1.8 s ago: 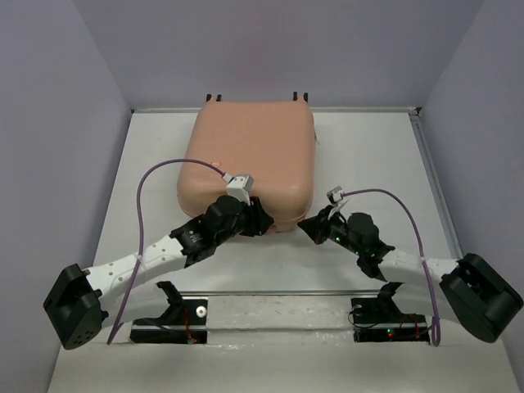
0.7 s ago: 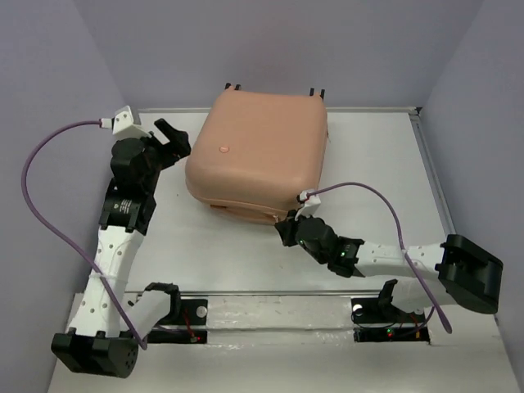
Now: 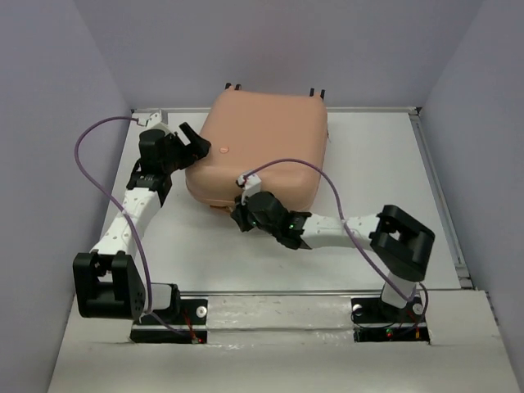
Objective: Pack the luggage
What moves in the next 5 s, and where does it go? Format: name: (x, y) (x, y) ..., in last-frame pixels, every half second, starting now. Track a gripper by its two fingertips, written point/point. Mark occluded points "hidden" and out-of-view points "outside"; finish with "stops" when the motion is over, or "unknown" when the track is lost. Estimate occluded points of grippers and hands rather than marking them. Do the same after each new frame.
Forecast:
peach hard-shell wheeled suitcase: (260, 153) (257, 156) (255, 160) (261, 159) (269, 158) (277, 157) (277, 157) (277, 157) (275, 157) (271, 155) (269, 155)
robot's left gripper: (189, 154)/(210, 144) (180, 156)/(201, 148) (181, 158)/(202, 149) (212, 169)/(234, 162) (249, 187)/(276, 187) (198, 121)/(222, 110) (194, 132)/(209, 117) (202, 124)/(215, 109) (205, 119)/(211, 108) (193, 82)/(199, 71) (189, 118)/(195, 107)
robot's right gripper: (230, 214)/(230, 214) (193, 225)/(200, 219) (321, 159)/(321, 159) (330, 159)/(330, 159) (331, 129)/(346, 133) (329, 107)/(349, 111) (333, 146)/(353, 147) (334, 161)/(353, 161) (333, 161)/(353, 161) (333, 155)/(354, 156) (328, 164)/(348, 163)

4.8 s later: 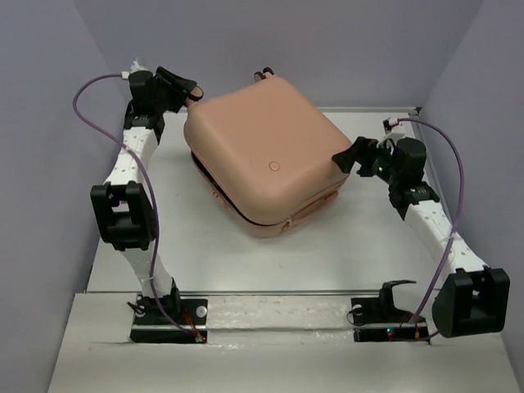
peach hard-shell wheeled suitcase: (268, 154) (270, 157) (273, 156) (274, 156) (274, 156) (276, 156) (287, 153) (312, 166) (311, 174) stops
robot's left gripper: (189, 93)/(196, 82) (190, 117)/(196, 106) (194, 115)/(199, 104) (193, 115)/(202, 101) (179, 147)/(189, 133) (233, 210)/(234, 210) (253, 218)/(253, 218) (248, 208)/(256, 206) (220, 123)/(237, 112) (235, 120)/(250, 108) (245, 117)/(259, 104)
robot's right gripper: (333, 156)/(353, 158) (307, 184)/(319, 177) (290, 232)/(300, 226) (277, 231)/(286, 225) (283, 222)/(283, 222) (289, 224)/(289, 224) (276, 235)/(276, 234) (266, 236)/(266, 235) (268, 255)/(268, 255) stops

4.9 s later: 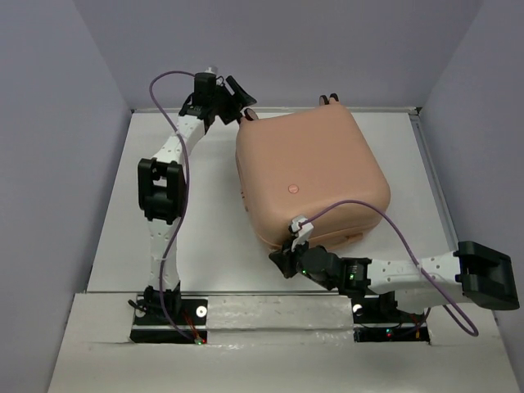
peach hard-shell wheeled suitcase: (310, 178) (310, 178) (292, 172) (245, 155) (233, 161) (235, 160) (234, 160) (237, 152) (243, 143) stops
robot's left gripper: (242, 113)/(255, 101) (250, 116)/(259, 105) (216, 123)/(221, 113) (158, 167)/(162, 155) (147, 179)/(152, 166) (151, 173)/(169, 161) (244, 220)/(249, 221) (269, 215)/(274, 216) (266, 206)/(271, 206) (190, 155)/(211, 145) (155, 155)/(169, 136)
robot's right gripper: (268, 256)/(268, 256) (268, 257)/(268, 256) (274, 251)/(274, 251) (296, 212)/(296, 212) (292, 199)/(292, 199) (288, 213)/(288, 213) (286, 216)/(286, 216) (291, 213)/(291, 213) (273, 213)/(274, 213) stops

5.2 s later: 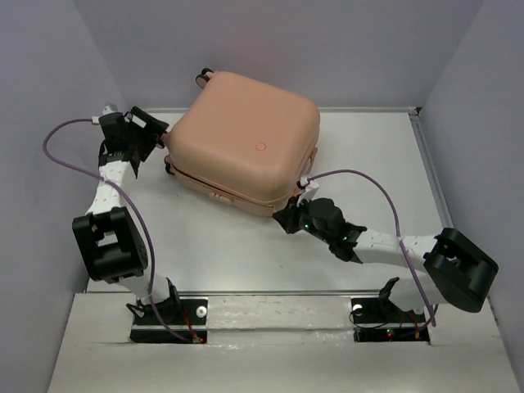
peach hard-shell wheeled suitcase: (245, 142) (245, 144) (245, 145) (247, 146) (258, 144) (263, 142) (268, 138) (270, 138) stops
robot's left gripper: (154, 144)/(167, 125) (160, 140)/(168, 124) (163, 135)/(168, 122) (155, 147)/(159, 135) (204, 176)/(204, 176) (253, 204)/(253, 204) (270, 192)/(270, 192) (243, 179)/(262, 175) (180, 152)/(193, 136) (185, 146)/(195, 129) (192, 139)/(198, 119)
robot's right gripper: (272, 216)/(272, 216) (271, 217)/(271, 217) (268, 218)/(268, 218) (249, 216)/(249, 216) (306, 196)/(306, 196) (293, 217)/(293, 217) (270, 202)/(270, 202) (281, 206)/(281, 206) (278, 209)/(279, 209) (277, 210)/(277, 210) (275, 212)/(275, 212)

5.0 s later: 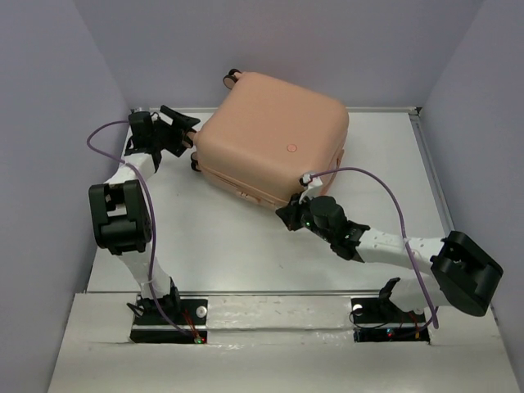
peach hard-shell wheeled suitcase: (273, 140) (271, 144) (269, 148) (271, 155) (257, 161) (268, 147) (302, 145) (307, 148) stops
robot's left gripper: (191, 140)/(198, 120) (195, 129)/(197, 118) (193, 132)/(195, 120) (195, 171)/(198, 160) (209, 199)/(215, 192) (261, 189)/(274, 184) (274, 181)/(287, 180) (270, 182)/(282, 180) (250, 177)/(261, 174) (257, 177)/(268, 173) (263, 178)/(275, 174)
robot's right gripper: (275, 212)/(275, 212) (275, 212)/(275, 212) (277, 213)/(277, 213) (270, 217)/(270, 217) (268, 220)/(268, 220) (292, 207)/(292, 207) (309, 216)/(309, 216) (305, 219)/(305, 219) (315, 212)/(315, 212) (271, 227)/(272, 226) (271, 225)/(271, 225)

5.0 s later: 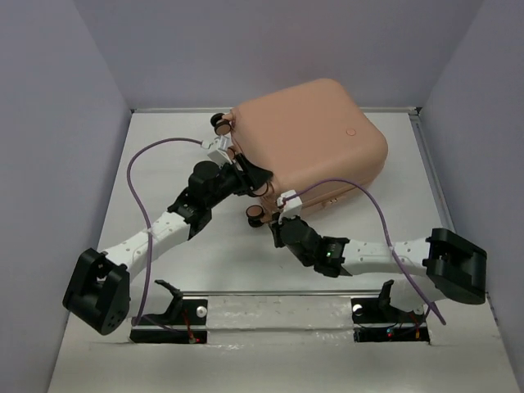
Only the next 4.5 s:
peach hard-shell wheeled suitcase: (306, 149) (305, 160) (306, 165) (306, 165) (304, 163) (295, 154) (285, 146) (278, 140) (279, 146) (280, 151)
robot's left gripper: (260, 176)/(272, 173) (197, 126)/(222, 120) (188, 161)/(210, 158) (208, 150)/(228, 154) (215, 146)/(232, 152) (217, 146)/(231, 152) (208, 160)/(225, 162) (257, 209)/(257, 209) (271, 201)/(288, 210) (264, 209)/(282, 217)
robot's right gripper: (267, 224)/(267, 224) (279, 241)/(279, 241) (286, 248)/(286, 248) (287, 249)/(287, 249) (287, 249)/(287, 249) (288, 247)/(288, 247) (301, 224)/(301, 224) (302, 205)/(302, 205) (291, 227)/(291, 227) (289, 227)/(290, 227)

